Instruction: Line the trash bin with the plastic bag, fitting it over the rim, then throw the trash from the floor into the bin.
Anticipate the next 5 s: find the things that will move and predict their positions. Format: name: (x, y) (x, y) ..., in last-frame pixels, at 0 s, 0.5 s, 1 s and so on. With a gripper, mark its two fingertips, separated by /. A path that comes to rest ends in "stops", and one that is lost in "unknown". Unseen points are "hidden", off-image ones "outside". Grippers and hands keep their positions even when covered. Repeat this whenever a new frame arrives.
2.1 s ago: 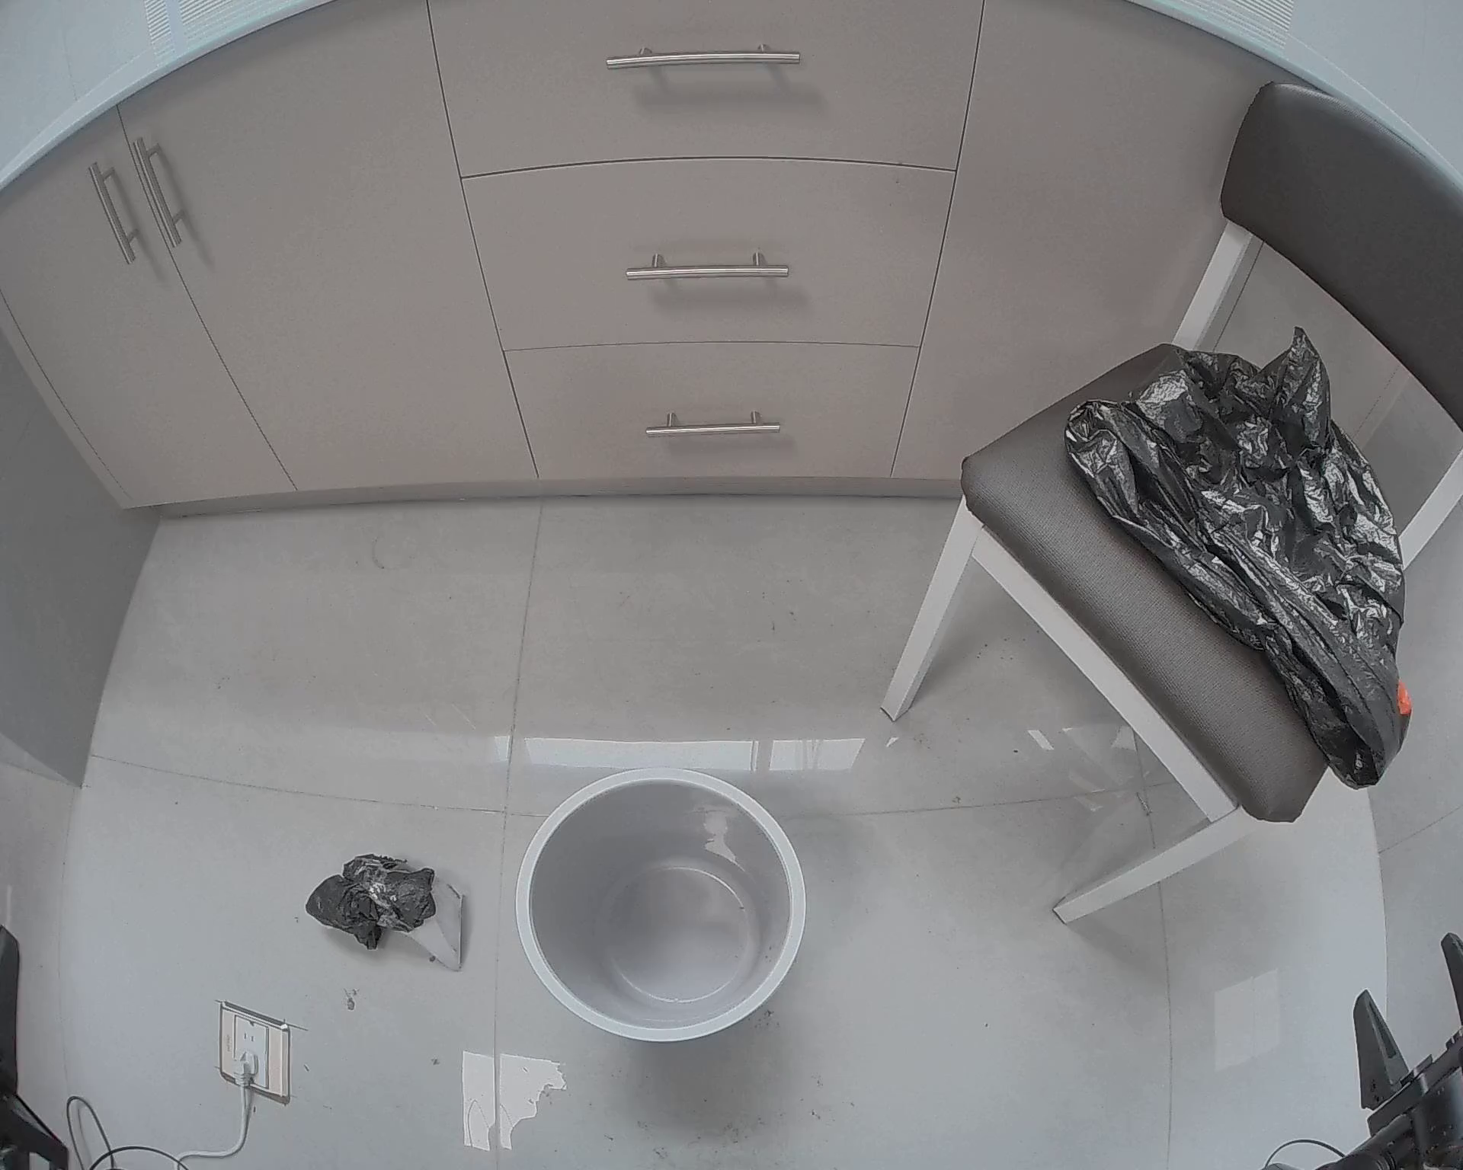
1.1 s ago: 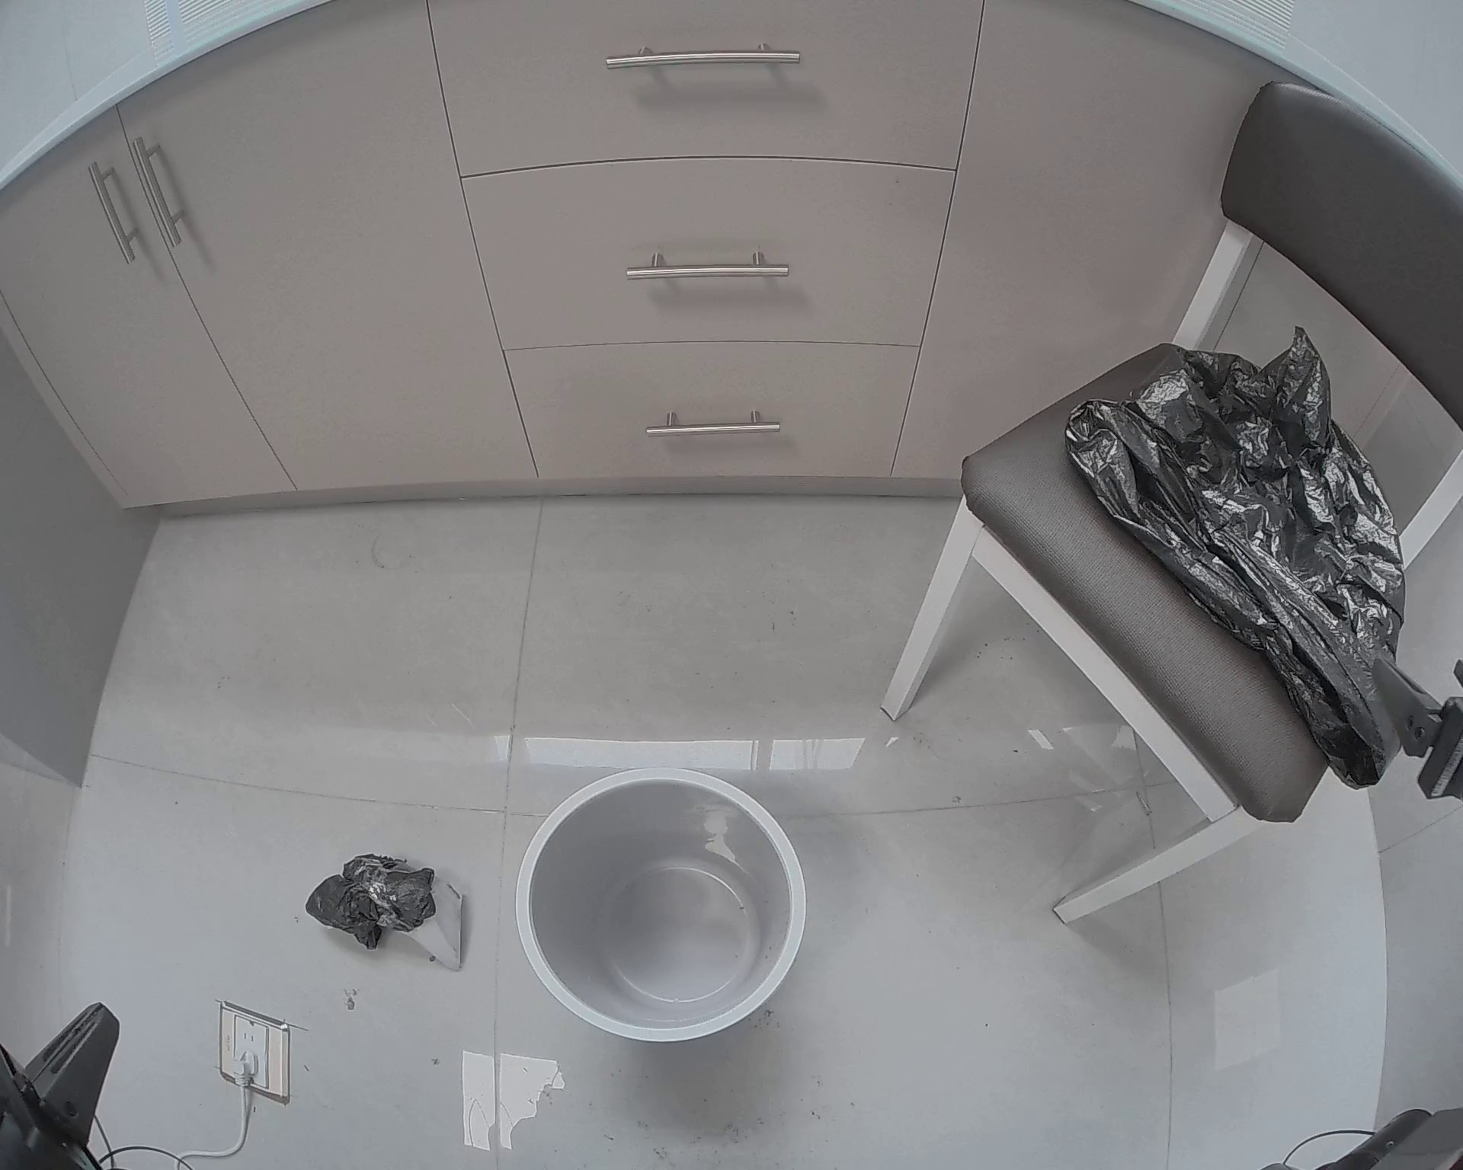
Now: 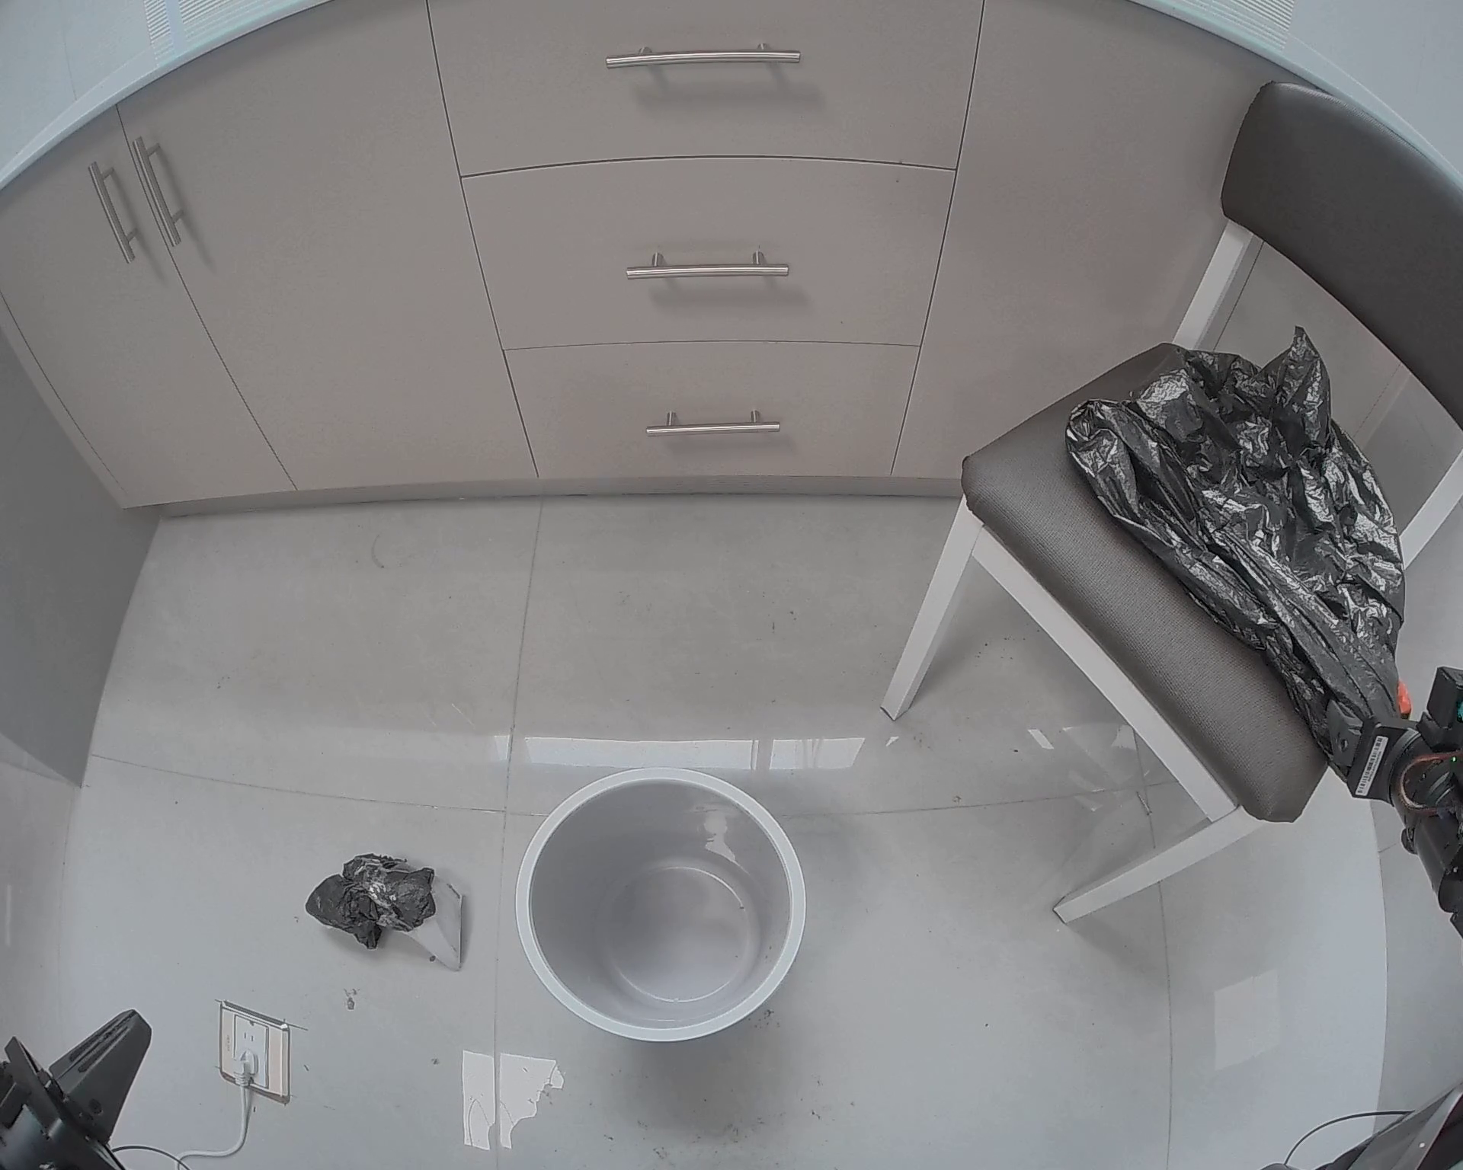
black plastic bag: (1257, 530) (1261, 523) (1264, 516) (1266, 511) (1268, 506) (1260, 507) (1237, 525) (1215, 567) (1193, 609) (1217, 657) (1247, 696)
robot's left gripper: (142, 1020)/(145, 1023) (141, 1020)/(144, 1023) (139, 1020)/(142, 1023) (140, 1022)/(143, 1024) (139, 1022)/(142, 1024) (136, 1024)/(139, 1026) (135, 1030)/(138, 1034) (142, 1041)/(145, 1044) (163, 1010)/(164, 1014) (311, 752)/(312, 752) (629, 807)/(633, 804)
robot's right gripper: (1342, 694)/(1427, 709) (1355, 650)/(1439, 673) (1372, 638)/(1453, 665) (1376, 646)/(1457, 667) (1399, 646)/(1409, 649) (1388, 630)/(1392, 631) (1314, 660)/(1317, 663) (1316, 615)/(1315, 618) (1298, 649)/(1296, 652) (1363, 574)/(1358, 578) (1444, 419)/(1437, 425)

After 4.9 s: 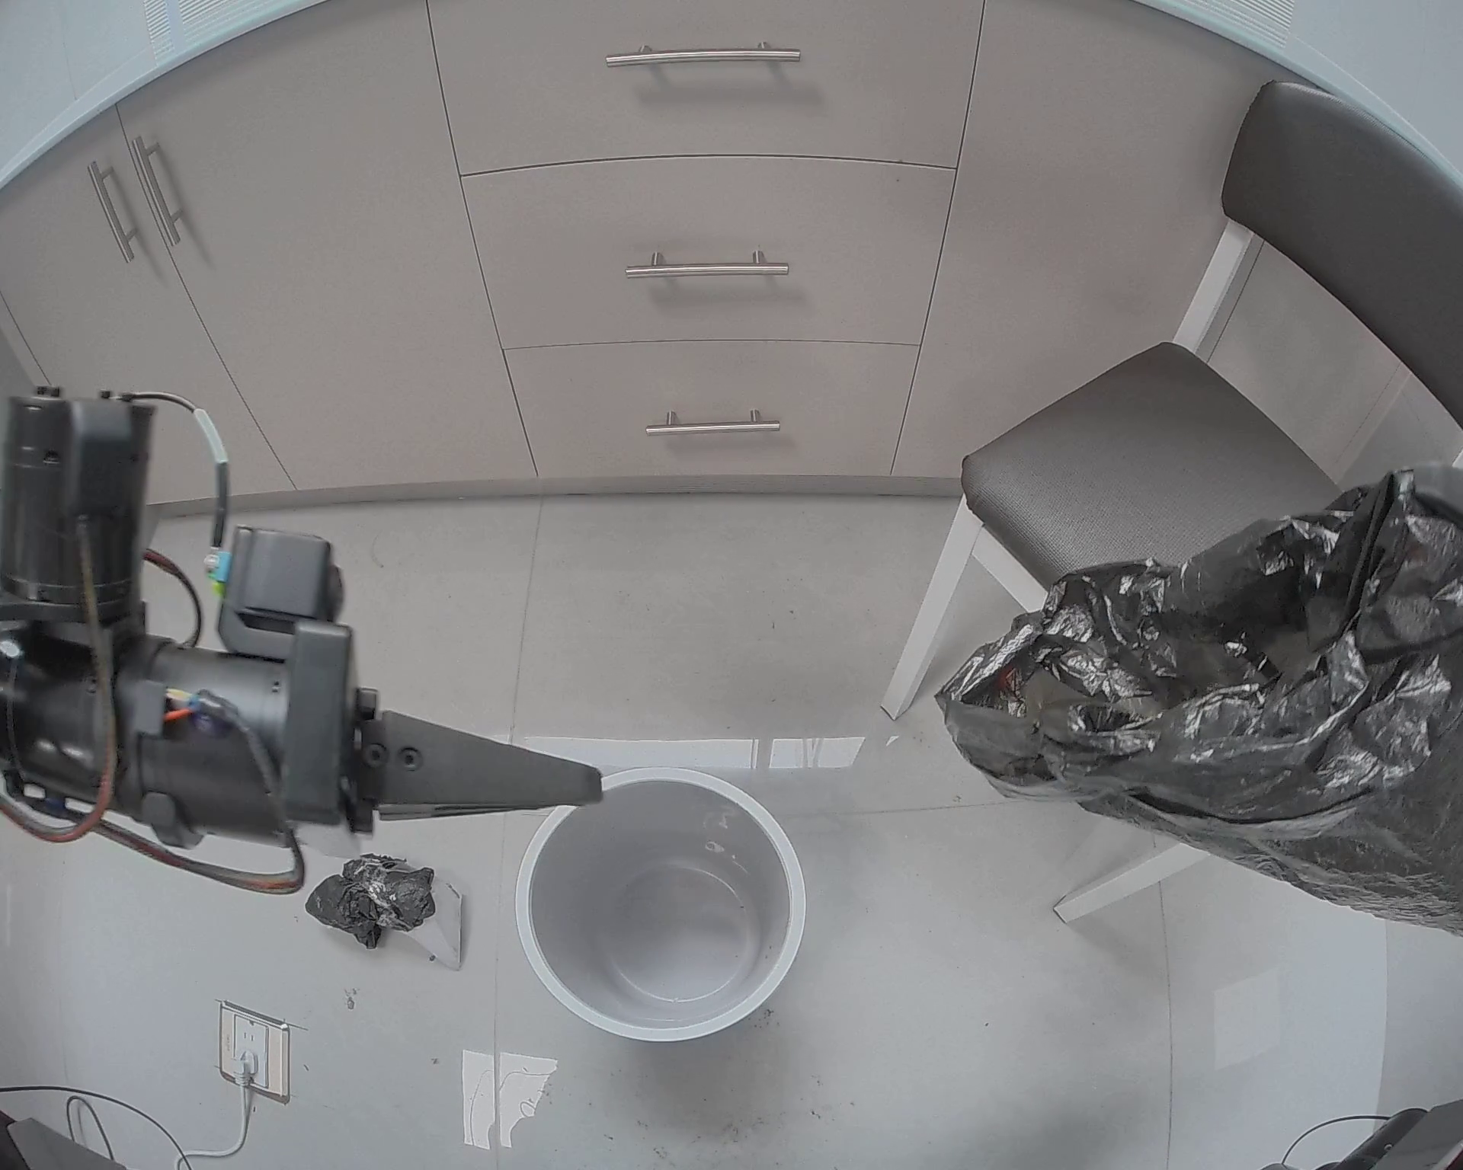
black plastic bag: (1246, 697) (1252, 694) (1257, 690) (1251, 766) (1253, 841) (1259, 844) (1246, 842) (1181, 815) (1023, 784) (805, 750) (663, 800)
robot's left gripper: (589, 788)/(592, 785) (653, 856)/(709, 824) (730, 791)/(823, 735) (840, 733)/(928, 671) (949, 851)/(1051, 821) (1002, 898)/(1109, 882) (1041, 888)/(1049, 887) (964, 869)/(970, 868) (752, 769)/(756, 766) (510, 783)/(514, 780) (460, 789)/(463, 786)
robot's right gripper: (1427, 466)/(1420, 472) outside outside outside outside outside outside outside (1378, 473)/(1375, 477) (1084, 514)/(1086, 518) (795, 614)/(801, 617)

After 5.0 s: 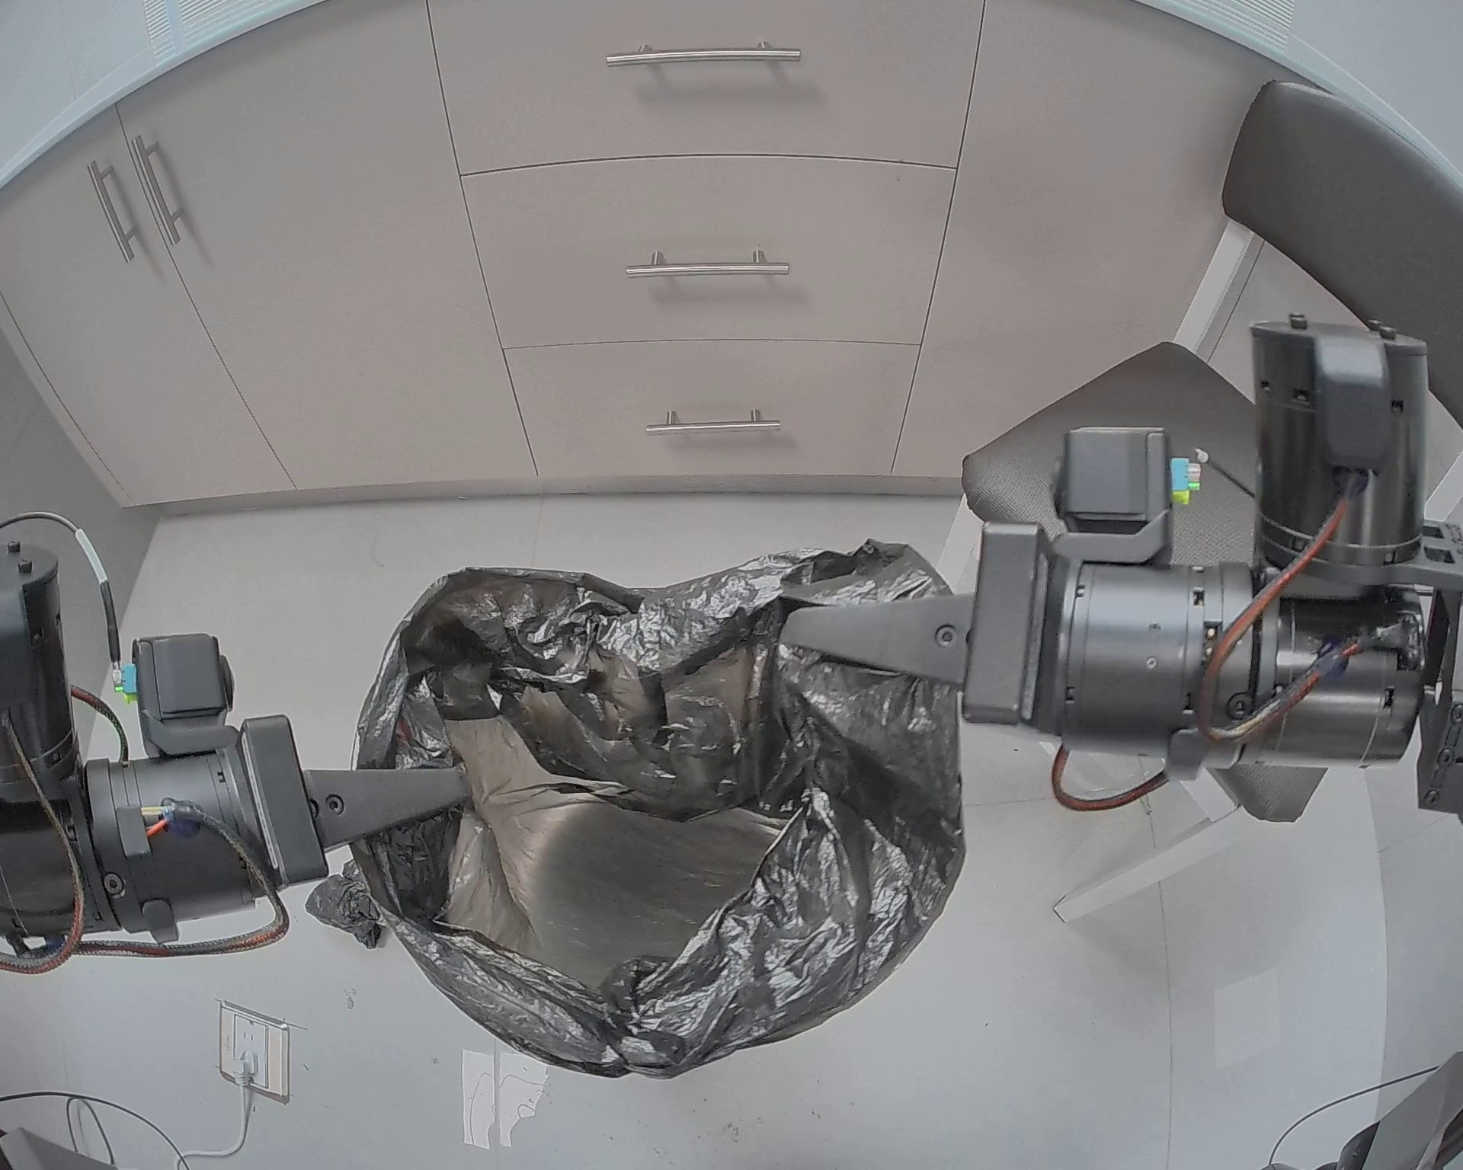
black plastic bag: (663, 800) (601, 887) (585, 955) (665, 959) (684, 945) (688, 925) (679, 900) (672, 877) (667, 875) (654, 866) (647, 859)
robot's left gripper: (460, 789)/(463, 786) (429, 823)/(433, 821) (430, 927)/(434, 926) (542, 923)/(547, 922) (607, 939)/(612, 939) (631, 906)/(636, 905) (602, 860)/(607, 859) (613, 838)/(618, 837) (578, 856)/(582, 854) (557, 853)/(561, 852) (532, 850)/(536, 849)
robot's right gripper: (795, 614)/(801, 617) (695, 782)/(703, 783) (663, 888)/(671, 888) (716, 917)/(724, 916) (738, 893)/(745, 893) (717, 841)/(724, 842) (702, 821)/(709, 821) (693, 776)/(699, 777) (694, 794)/(700, 795) (686, 775)/(692, 775) (699, 773)/(705, 774)

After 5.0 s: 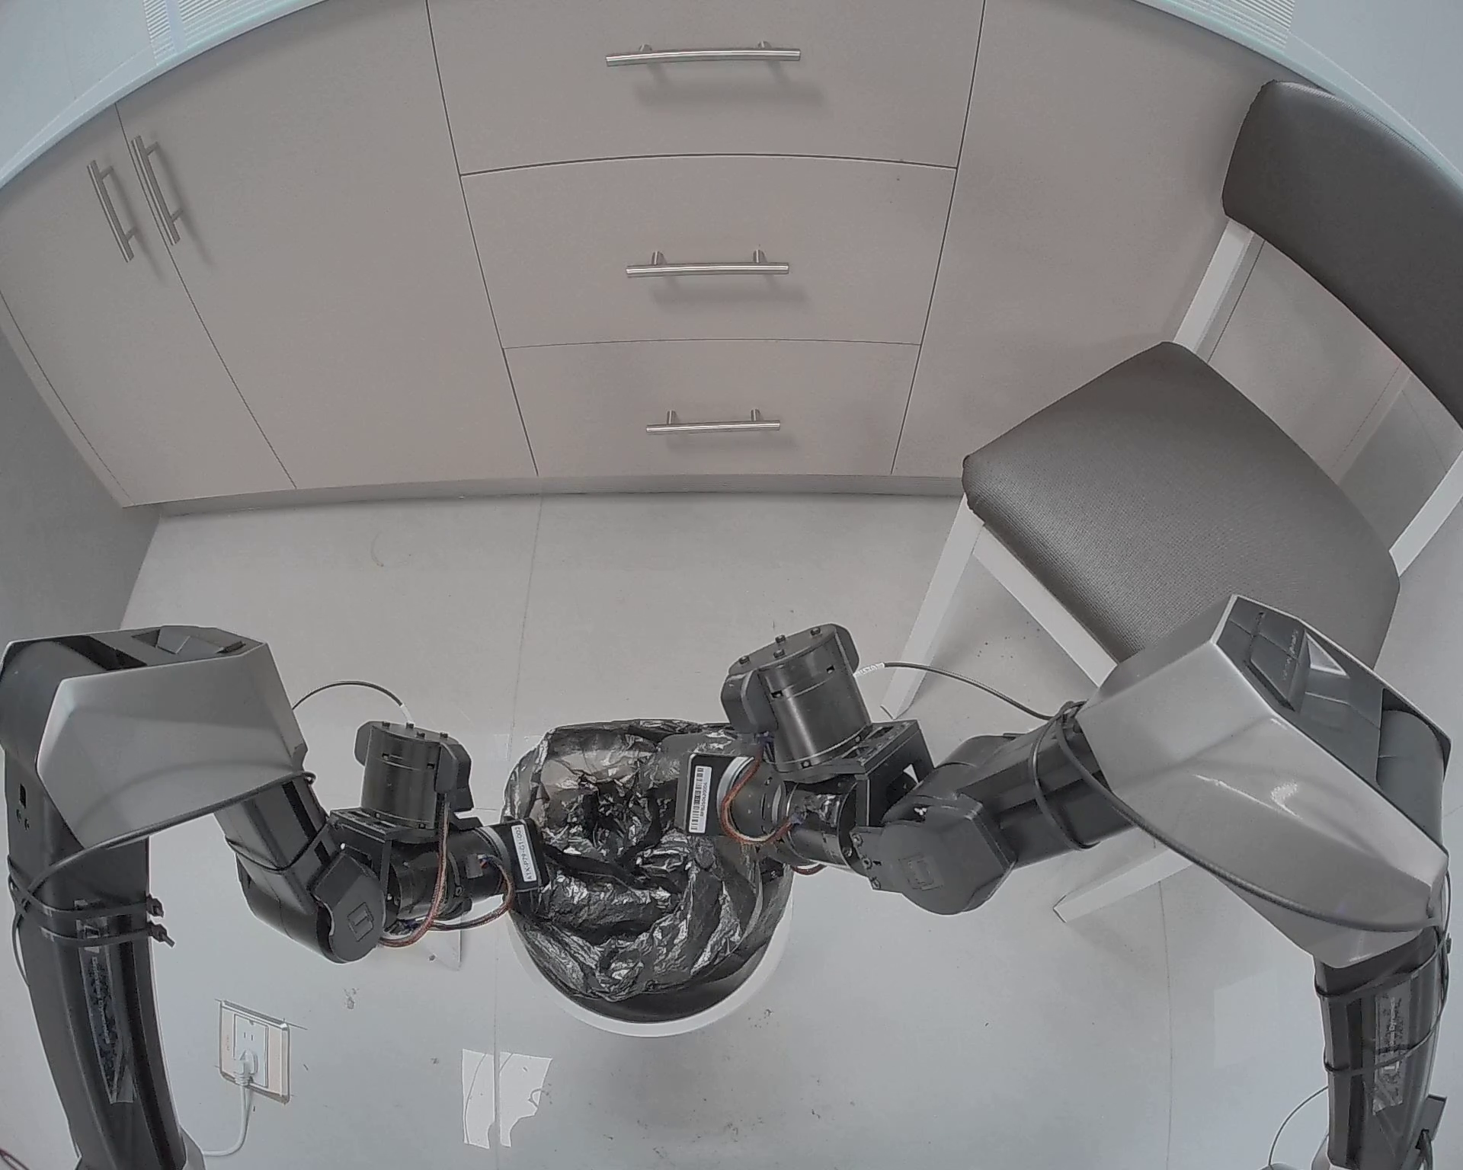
black plastic bag: (647, 859) (649, 855) (657, 866) (661, 876) (663, 890) (665, 904) (667, 901) (669, 894) (666, 886) (660, 877) (658, 864)
robot's left gripper: (532, 850)/(536, 849) (514, 841)/(518, 840) (533, 867)/(538, 866) (522, 888)/(527, 887) (521, 902)/(525, 901) (522, 914)/(527, 914) (483, 905)/(575, 898) (474, 876)/(570, 864) (454, 814)/(545, 795) stops
robot's right gripper: (699, 773)/(705, 774) (719, 781)/(726, 781) (752, 814)/(759, 814) (767, 830)/(774, 830) (784, 856)/(791, 856) (782, 874)/(789, 873) (779, 859)/(785, 858) (785, 845)/(791, 844) (779, 843)/(785, 842) (781, 838)/(788, 837) (789, 814)/(796, 813)

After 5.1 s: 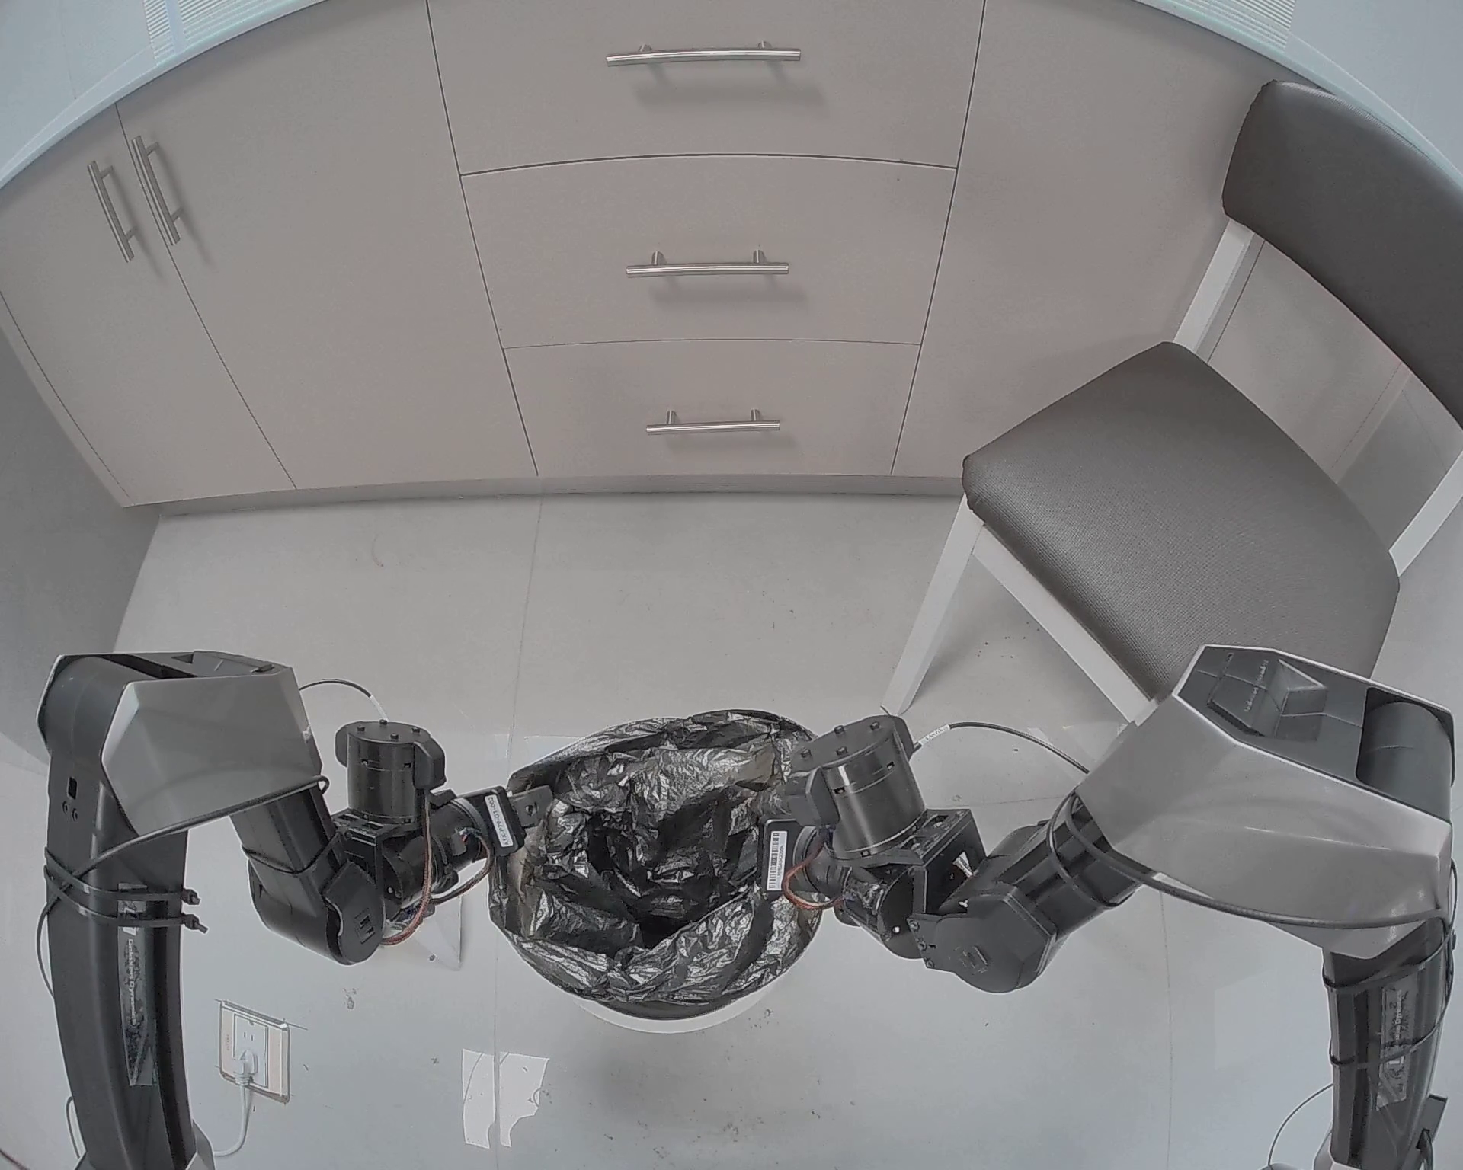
black plastic bag: (658, 861) (664, 883) (669, 905) (672, 917) (673, 914) stops
robot's left gripper: (459, 814)/(546, 793) (451, 852)/(542, 834) (448, 857)/(539, 840) (460, 864)/(553, 850) (471, 870)/(565, 858) (472, 867)/(566, 855) (473, 865)/(568, 852) (476, 861)/(571, 849) (477, 863)/(571, 851) (476, 863)/(570, 851) (467, 870)/(561, 858)
robot's right gripper: (793, 813)/(799, 813) (817, 841)/(824, 840) (796, 874)/(803, 873) (818, 895)/(824, 894) (768, 903)/(883, 881) (736, 858)/(861, 827) (732, 814)/(848, 780) (748, 791)/(859, 762) (755, 760)/(866, 734) (776, 746)/(885, 725) (779, 838)/(899, 812)

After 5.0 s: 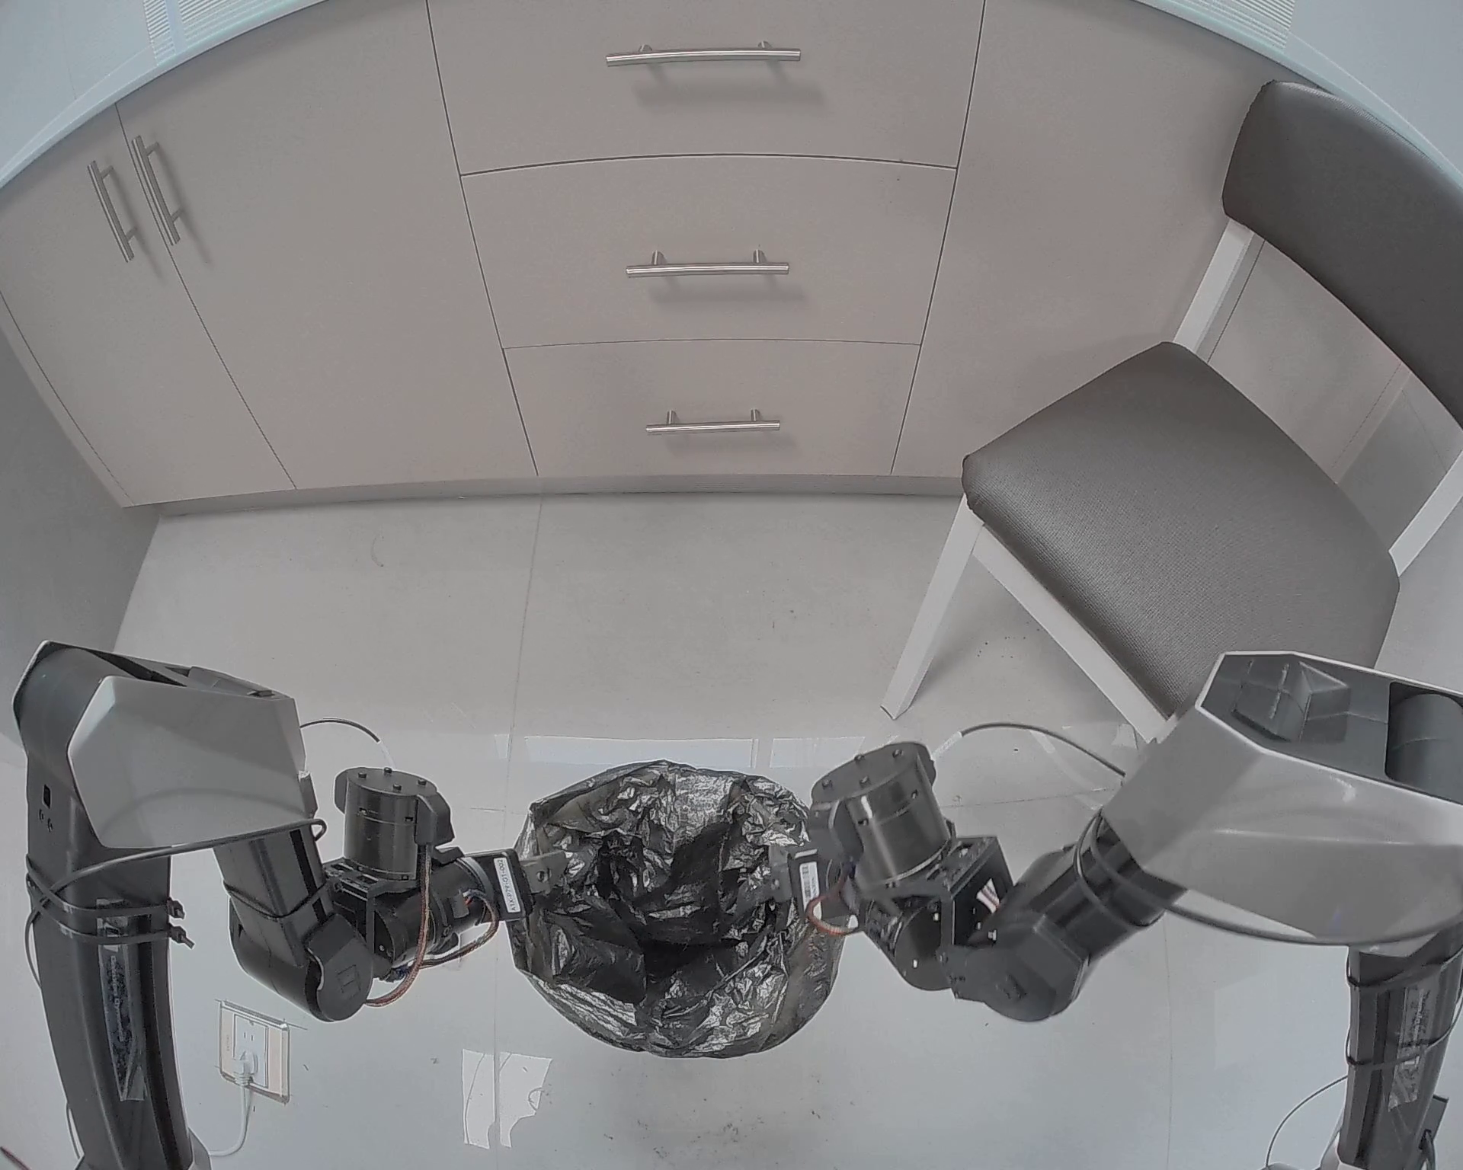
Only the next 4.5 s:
robot's left gripper: (467, 870)/(561, 858) (469, 879)/(563, 869) (470, 882)/(564, 872) (470, 876)/(564, 866) (470, 884)/(565, 876) (493, 940)/(594, 949) (456, 994)/(560, 1011) (422, 981)/(525, 991) (426, 989)/(529, 1000) (470, 984)/(577, 997)
robot's right gripper: (779, 838)/(899, 812) (721, 956)/(842, 915) (708, 1004)/(824, 956) (686, 1070)/(798, 1010) (690, 1103)/(799, 1040) (714, 1020)/(838, 966) (727, 1009)/(855, 957) (725, 1010)/(853, 958) (727, 1010)/(855, 958) (746, 920)/(871, 884)

